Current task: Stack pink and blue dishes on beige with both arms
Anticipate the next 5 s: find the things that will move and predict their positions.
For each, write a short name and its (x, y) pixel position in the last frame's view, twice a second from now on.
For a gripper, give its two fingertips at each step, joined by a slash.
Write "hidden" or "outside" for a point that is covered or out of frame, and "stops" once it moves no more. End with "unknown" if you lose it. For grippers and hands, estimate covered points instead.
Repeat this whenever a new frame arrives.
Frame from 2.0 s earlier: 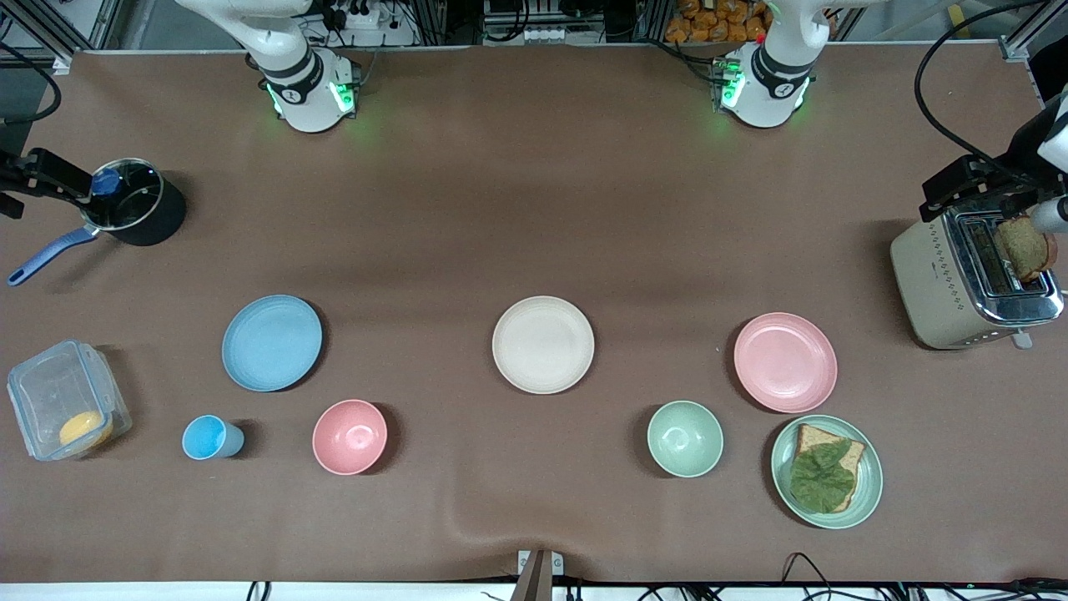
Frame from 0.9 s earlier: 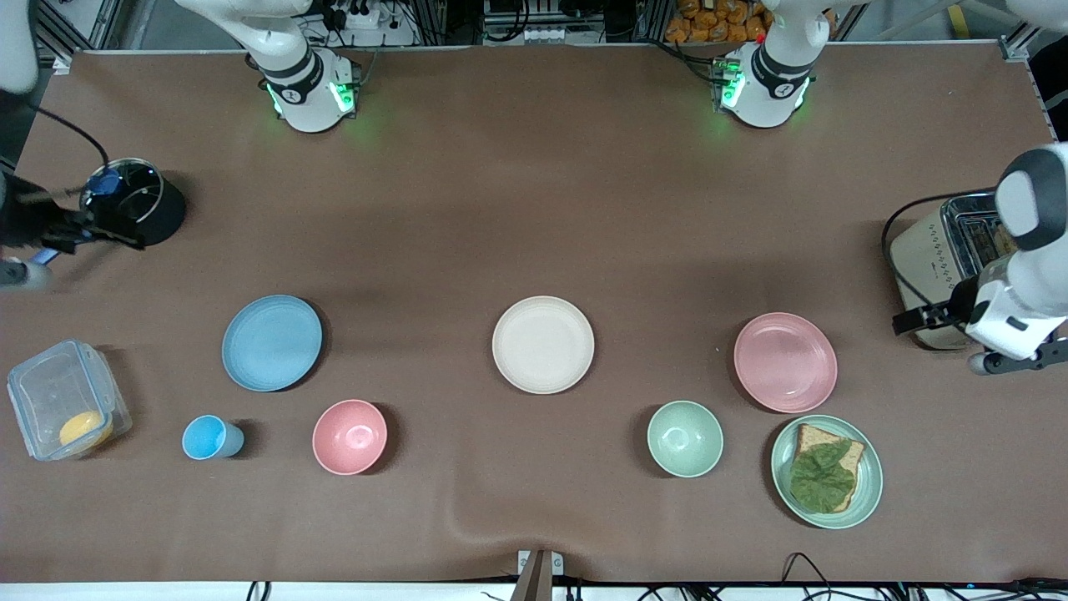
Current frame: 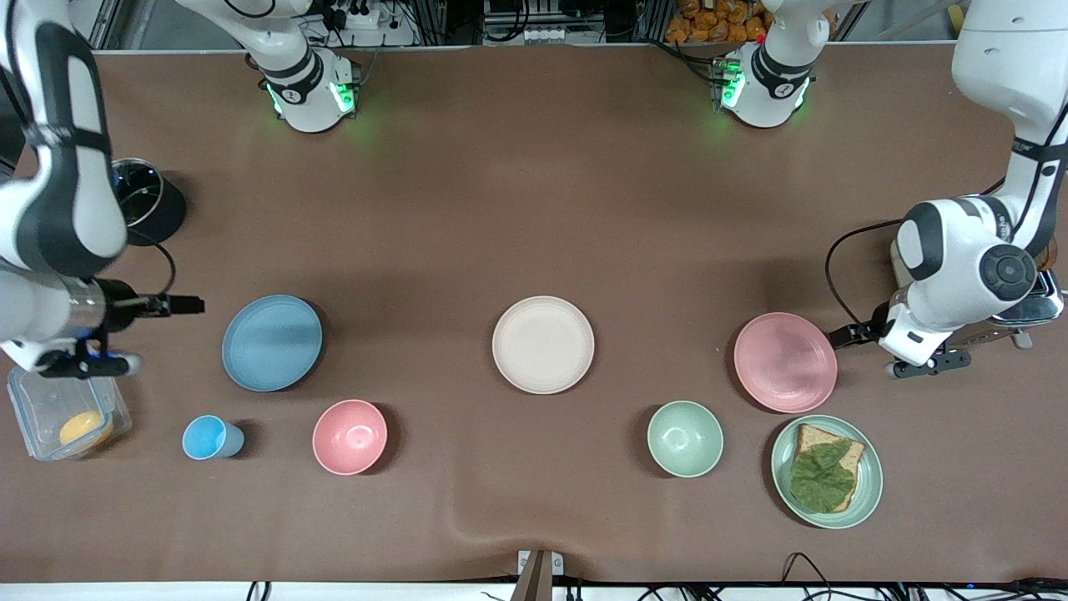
blue plate: (272, 342) (272, 342) (272, 342) (272, 342) (272, 342) (273, 343) (277, 342) (278, 338) (278, 333) (282, 329) (288, 326)
pink plate: (786, 362) (786, 362) (786, 362) (786, 362) (786, 363) (786, 361) (773, 352) (751, 344) (729, 336) stops
robot's left gripper: (836, 346)/(879, 338) (825, 353)/(865, 345) (825, 354)/(858, 348) (819, 357)/(843, 352) (828, 357)/(832, 357) (832, 360)/(835, 360) (827, 344)/(830, 344) (800, 338)/(803, 338) (775, 335)/(778, 335) stops
robot's right gripper: (152, 310)/(202, 308) (196, 335)/(238, 336) (201, 332)/(242, 334) (213, 331)/(252, 334) (216, 332)/(254, 335) (227, 331)/(255, 334) (239, 333)/(242, 333) (238, 334)/(240, 334) (230, 326)/(231, 326) (237, 320)/(238, 320) (244, 317)/(245, 317)

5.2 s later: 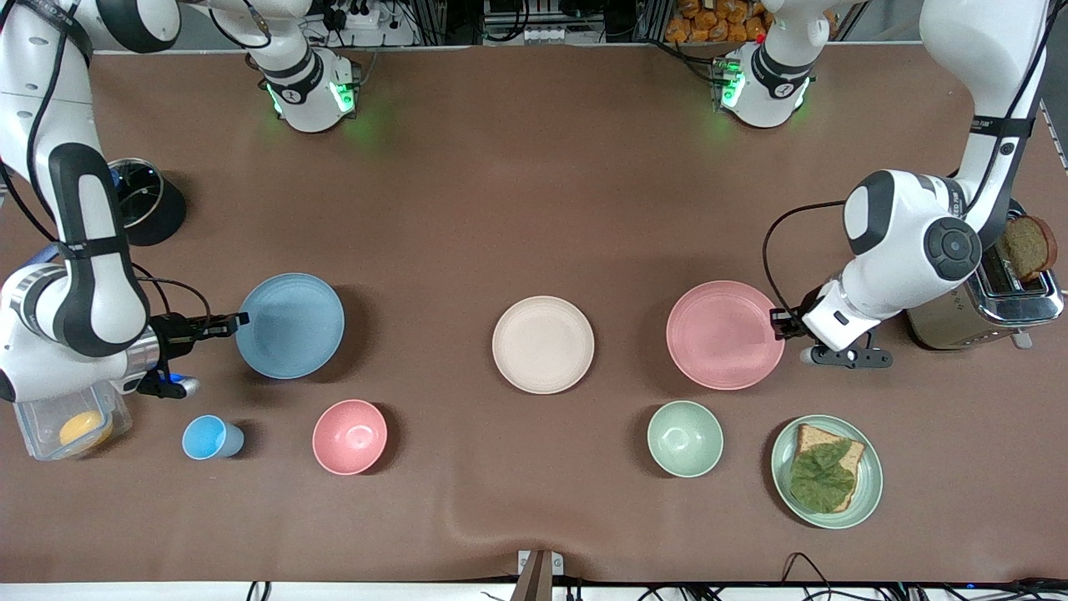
blue plate: (290, 326) (290, 326) (290, 326) (289, 326) (288, 326) (286, 326) (285, 326) (286, 326) (314, 330) (363, 334) (418, 337)
pink plate: (726, 334) (726, 337) (710, 334) (690, 329) (644, 321) (582, 321) (549, 327) (545, 333) (543, 340) stops
robot's left gripper: (777, 336)/(780, 337) (779, 338)/(781, 338) (779, 342)/(782, 342) (780, 336)/(783, 336) (700, 314)/(703, 314) (616, 320)/(618, 320) (590, 329)/(592, 329) (591, 334)/(593, 334) (589, 341)/(592, 342) (581, 352)/(598, 353) (675, 348)/(728, 344)
robot's right gripper: (245, 317)/(246, 317) (245, 317)/(246, 317) (245, 317)/(246, 317) (244, 317)/(246, 317) (243, 317)/(244, 317) (242, 316)/(243, 316) (242, 316)/(243, 316) (242, 316)/(243, 316) (265, 316)/(266, 317) (321, 315)/(323, 315) (372, 312)/(374, 312)

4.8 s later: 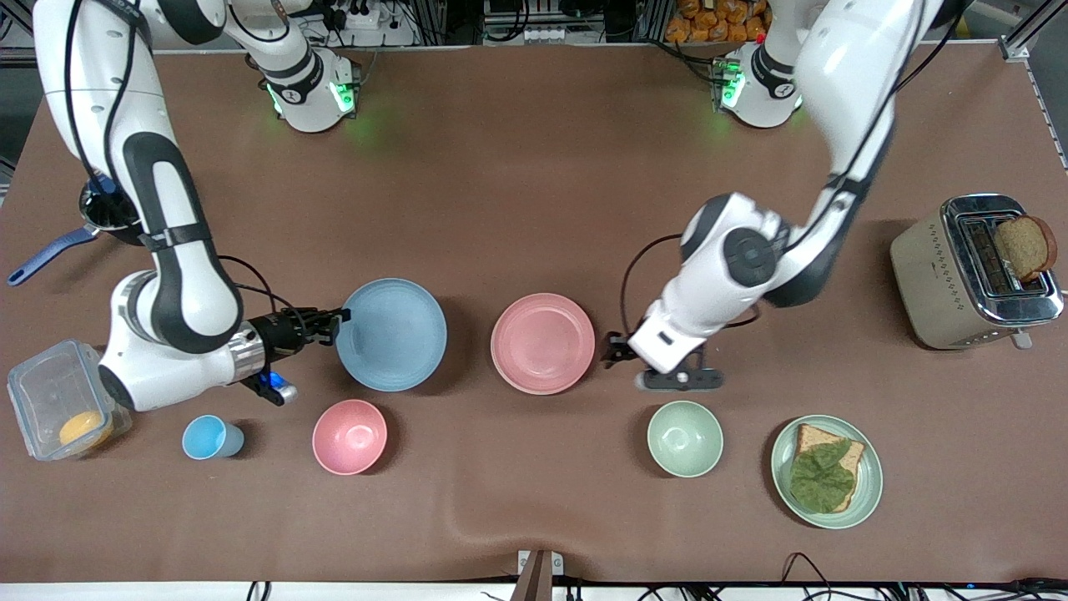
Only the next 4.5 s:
blue plate: (390, 334) (451, 342) (510, 347) (539, 343) stops
robot's left gripper: (605, 365)/(641, 365) (781, 307)/(841, 298) (879, 236)/(948, 226) (880, 232)/(949, 224) (880, 233)/(949, 225) (880, 233)/(949, 225) (879, 232)/(947, 224) (877, 231)/(946, 223) (891, 213)/(961, 208) unknown
robot's right gripper: (347, 312)/(348, 312) (411, 312)/(412, 313) (472, 313)/(473, 314) (506, 306)/(508, 307) (505, 300)/(516, 311) (479, 294)/(509, 322) (358, 308)/(399, 322) (237, 310)/(281, 310) (142, 270)/(196, 261) unknown

